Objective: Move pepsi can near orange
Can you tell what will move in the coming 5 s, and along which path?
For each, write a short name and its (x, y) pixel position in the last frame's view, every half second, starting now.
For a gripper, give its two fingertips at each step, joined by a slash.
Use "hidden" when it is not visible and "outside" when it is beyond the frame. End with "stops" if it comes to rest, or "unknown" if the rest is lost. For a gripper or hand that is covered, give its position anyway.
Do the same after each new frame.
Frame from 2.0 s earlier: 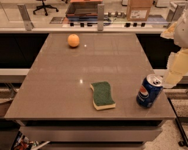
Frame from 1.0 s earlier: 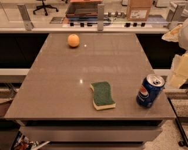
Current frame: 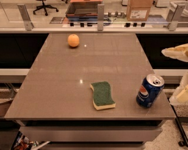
blue Pepsi can: (150, 91) (150, 91) (150, 91) (150, 91) (150, 91) (150, 91) (150, 91) (149, 88) (149, 87) (148, 88) (143, 81)
white gripper with cream fingers: (162, 52)/(170, 103) (158, 55)/(162, 106) (154, 58)/(153, 107) (150, 62)/(146, 108) (150, 67)/(145, 109) (152, 71)/(146, 109) (151, 75)/(145, 105) (147, 81)/(143, 97) (147, 81)/(142, 95) (146, 81)/(141, 95) (140, 74)/(136, 88)

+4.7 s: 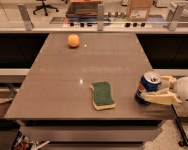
blue Pepsi can: (148, 88) (140, 77) (132, 67) (122, 56) (109, 47) (98, 43) (92, 42) (87, 42) (85, 42) stops
white gripper with cream fingers: (145, 81)/(141, 96) (138, 70)/(133, 85) (130, 60)/(125, 74) (120, 49)/(114, 63) (107, 41)/(102, 54) (96, 37)/(91, 48) (90, 37)/(86, 47) (85, 37)/(81, 46) (83, 37)/(79, 45) stops

